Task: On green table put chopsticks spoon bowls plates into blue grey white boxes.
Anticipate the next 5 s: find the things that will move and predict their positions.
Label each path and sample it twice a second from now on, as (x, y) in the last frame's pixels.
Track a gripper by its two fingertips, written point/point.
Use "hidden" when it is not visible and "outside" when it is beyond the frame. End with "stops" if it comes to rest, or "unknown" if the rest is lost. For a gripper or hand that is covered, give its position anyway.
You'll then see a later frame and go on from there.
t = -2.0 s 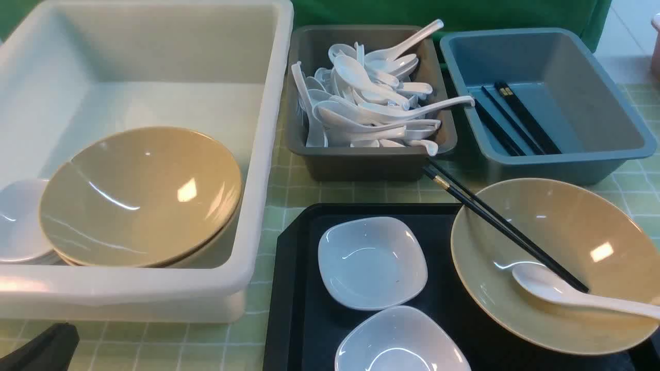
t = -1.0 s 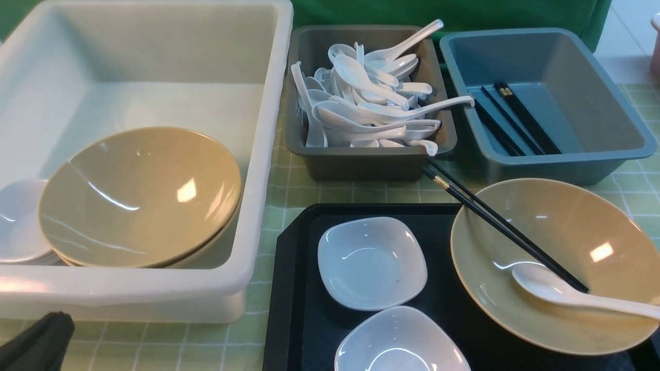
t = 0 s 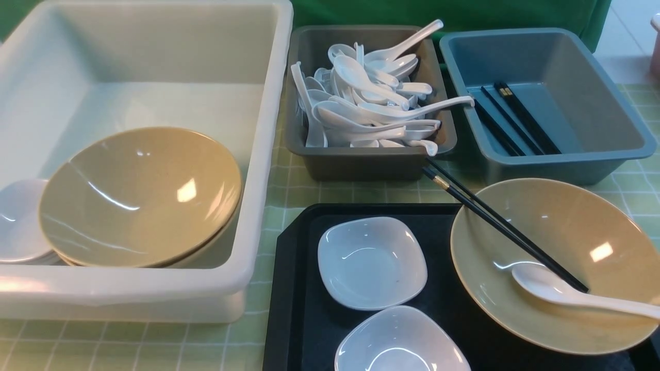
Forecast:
pair of black chopsticks: (505, 226) (505, 226) (505, 226) (505, 226) (537, 149) (568, 72) (552, 71) (520, 106) (510, 116) stops
white soup spoon: (573, 293) (573, 293) (573, 293) (573, 293) (570, 300) (566, 306) (565, 309) (565, 309) (565, 309) (551, 278) (528, 225)
robot's left gripper: outside outside (249, 184)/(249, 184) (271, 194)/(271, 194) (279, 188)/(279, 188) (283, 166)/(283, 166) (303, 184)/(303, 184) (305, 192)/(305, 192) (296, 158)/(296, 158) (278, 191)/(278, 191) (278, 190)/(278, 190)
robot's right gripper: outside outside (567, 176)/(590, 158) (491, 226)/(511, 202) (501, 216)/(505, 211) (562, 14)/(569, 12) (539, 60)/(545, 60) (541, 46)/(570, 42) (527, 130)/(552, 112) (556, 292)/(580, 275) (568, 296)/(576, 290)

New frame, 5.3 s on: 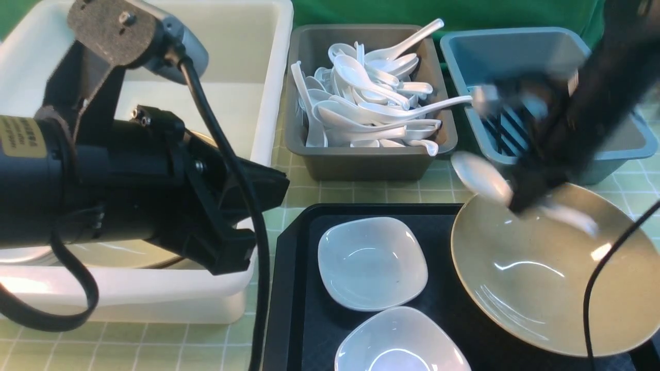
white soup spoon: (515, 194) (384, 31) (355, 87) (354, 87) (353, 88) hidden hidden hidden (353, 89) stops
large tan bowl: (560, 266) (560, 266) (560, 266) (560, 266) (560, 266) (559, 265) (544, 226) (348, 82) (178, 113) (120, 171) (131, 189)
robot's left gripper: (273, 186)/(273, 186) (272, 186)/(272, 186) (269, 207)/(269, 207) (298, 163)/(298, 163) (400, 181)/(415, 185) (451, 210)/(481, 216) (458, 194)/(460, 194) outside (6, 148)/(7, 147) (35, 198)/(36, 197) outside/(29, 177)
robot's right gripper: (516, 193)/(525, 188) (382, 18)/(391, 15) (370, 35)/(396, 27) outside (599, 182)/(601, 180) outside outside (632, 145)/(634, 142) (575, 150)/(577, 147) stops

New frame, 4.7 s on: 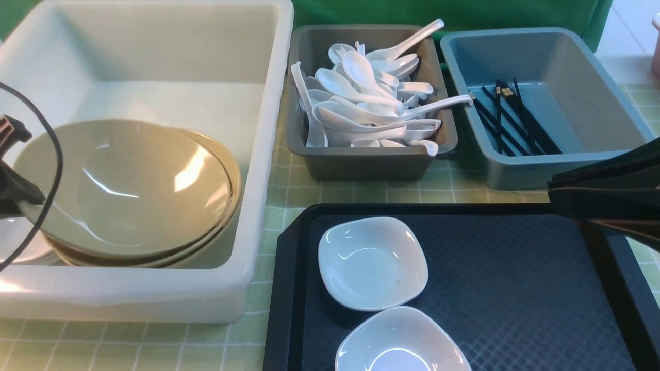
large tan bowl: (122, 189) (137, 190) stops
small white dish: (372, 263) (372, 263) (372, 263) (372, 263) (372, 263) (383, 263) (390, 167) (130, 118) hidden (10, 213) (10, 213)
robot's left gripper: (25, 205)/(30, 201) outside/(21, 130) (270, 165)/(308, 179) (347, 200)/(378, 214) (329, 212)/(356, 229) (343, 244)/(349, 247) (351, 144)/(352, 145) (87, 108)/(87, 108) outside outside outside
robot's right gripper: (574, 150)/(577, 145) (570, 153)/(574, 147) (529, 179)/(535, 173) (524, 194)/(537, 180) (524, 200)/(537, 185) (524, 200)/(537, 185) (524, 200)/(536, 184) (483, 94)/(484, 92) (362, 144)/(362, 142) stops

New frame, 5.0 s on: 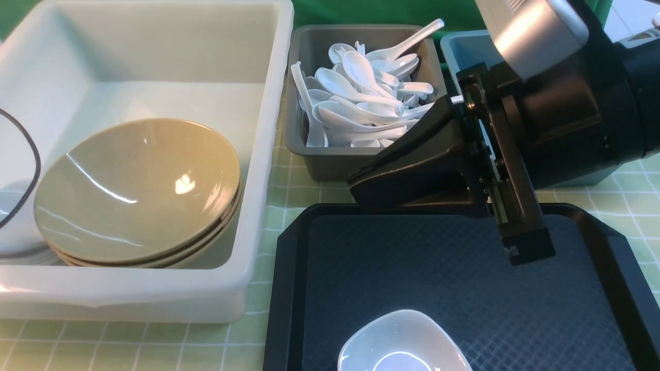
small white dish: (404, 358) (404, 358) (404, 358) (409, 310) (415, 263) (142, 148) (3, 150) (4, 193) (8, 203) stops
robot's left gripper: outside outside (293, 212)/(330, 240) (366, 323)/(393, 352) (386, 287)/(387, 287) (72, 54)/(74, 54) outside outside outside outside (130, 85)/(157, 81)
robot's right gripper: (361, 148)/(362, 145) (443, 126)/(445, 121) (561, 177)/(565, 169) (585, 206)/(589, 195) (588, 213)/(592, 202) (521, 147)/(522, 144) (337, 209)/(337, 206) (318, 199)/(318, 196) (318, 205)/(319, 200) (322, 208)/(323, 202) (532, 94)/(536, 92)

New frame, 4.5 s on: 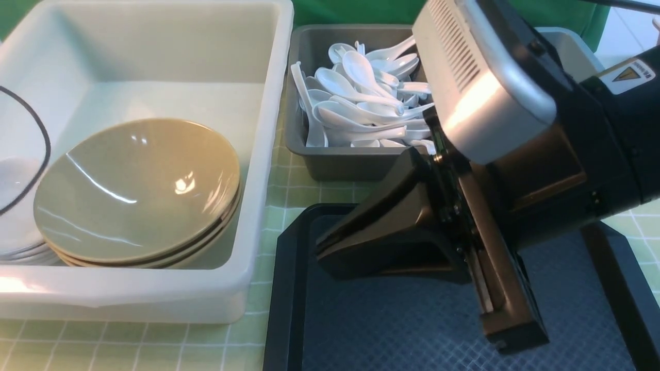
robot's left gripper: outside (130, 85)/(157, 81) (80, 308)/(80, 308) (94, 328)/(94, 328) (81, 311)/(81, 311) (47, 336)/(47, 336) (51, 343)/(51, 343) stops
robot's right gripper: (322, 208)/(323, 202) (532, 94)/(536, 92) outside outside outside outside outside outside outside outside outside

